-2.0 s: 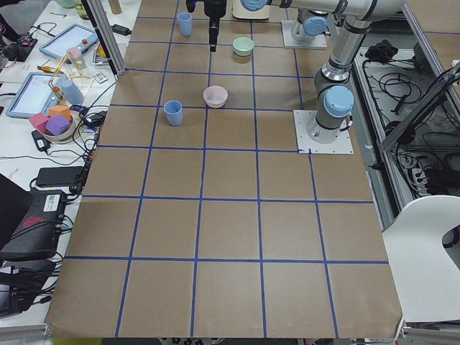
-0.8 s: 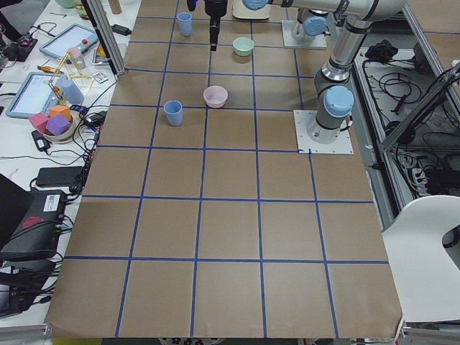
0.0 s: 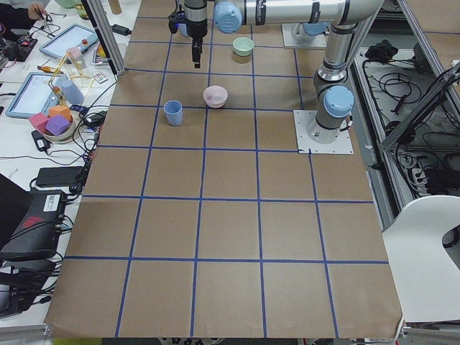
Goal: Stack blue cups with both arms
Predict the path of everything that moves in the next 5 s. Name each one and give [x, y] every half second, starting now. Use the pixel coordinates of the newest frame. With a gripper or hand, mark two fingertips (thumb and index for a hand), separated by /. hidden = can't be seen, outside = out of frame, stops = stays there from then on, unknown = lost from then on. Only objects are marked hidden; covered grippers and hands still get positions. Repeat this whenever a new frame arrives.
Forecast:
blue cup: [173, 113] [173, 113] [172, 113] [171, 113] [171, 104] [176, 81] [190, 61] [193, 60] [193, 62] stops
human hand: [44, 16]/[47, 15] [46, 13]/[50, 15] [49, 14]/[54, 17] [52, 16]/[57, 19] [55, 14]/[60, 18] [55, 9]/[60, 11] stops
robot's left gripper: [198, 68]/[200, 55] [175, 94]/[178, 81] [169, 109]/[174, 97] [171, 109]/[173, 104] [171, 101]/[172, 100] [176, 75]/[176, 74] [189, 54]/[189, 53] [193, 54]/[193, 53] [194, 59]/[194, 58] [192, 55]/[191, 49] [198, 39]/[198, 27]
robot's right gripper: outside outside outside outside outside [200, 2]/outside [192, 7]/outside [186, 9]/outside [184, 16]/[184, 7] [186, 22]/[186, 14] [187, 23]/[188, 19]

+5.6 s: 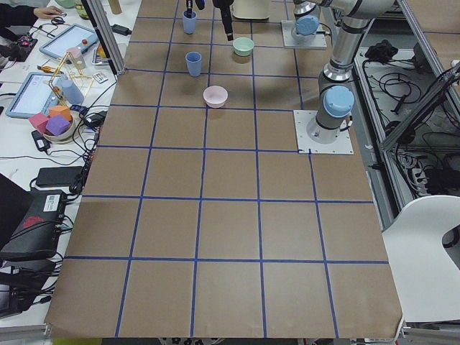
blue cup: [189, 22] [190, 19] [192, 24] [194, 34] [193, 39] [193, 42] [193, 45] [193, 47] [193, 52] [193, 56] [193, 56]
robot's left gripper: [230, 41]/[228, 28] [229, 49]/[226, 36] [219, 52]/[216, 37] stops
robot's right gripper: [190, 20]/[190, 20] [191, 15]/[191, 14] [192, 24]/[192, 24] [198, 32]/[199, 32] [197, 37]/[197, 36] [197, 40]/[197, 40] [197, 43]/[197, 42] [196, 44]/[197, 43] [194, 46]/[197, 41] [193, 31]/[199, 23] [206, 4]/outside

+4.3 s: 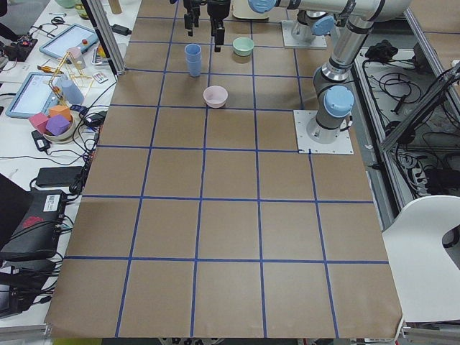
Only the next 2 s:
robot's right gripper: [192, 39]/[197, 31] [201, 11]/[205, 2] outside outside outside

